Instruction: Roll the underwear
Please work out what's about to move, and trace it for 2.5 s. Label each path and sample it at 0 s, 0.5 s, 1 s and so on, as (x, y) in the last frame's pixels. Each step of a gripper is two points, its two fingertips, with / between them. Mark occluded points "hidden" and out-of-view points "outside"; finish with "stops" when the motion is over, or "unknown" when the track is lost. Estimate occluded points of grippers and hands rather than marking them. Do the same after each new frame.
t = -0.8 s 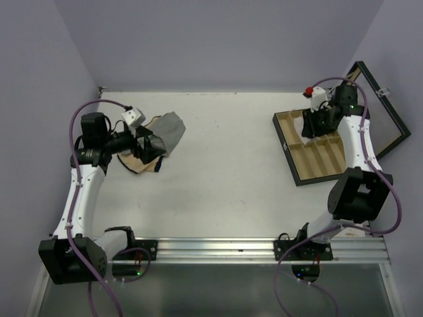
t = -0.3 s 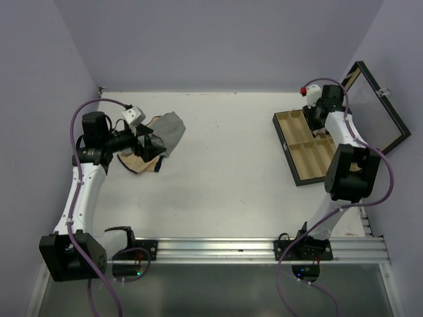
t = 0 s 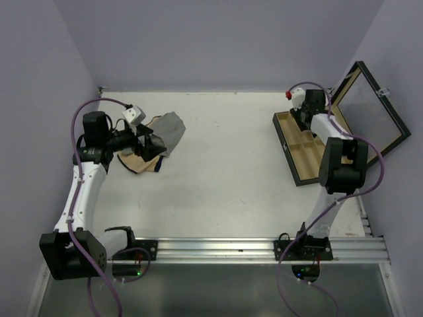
robot's left gripper: (154, 131)/(166, 147) (154, 131)/(166, 147) (154, 132)/(166, 148) (152, 132)/(165, 147) (146, 131)/(162, 142) (141, 138)/(154, 144)
robot's right gripper: (303, 125)/(309, 122) (299, 131)/(304, 129) (296, 134)/(304, 131) (296, 130)/(307, 125) (293, 111)/(312, 102) (260, 150)/(275, 137)

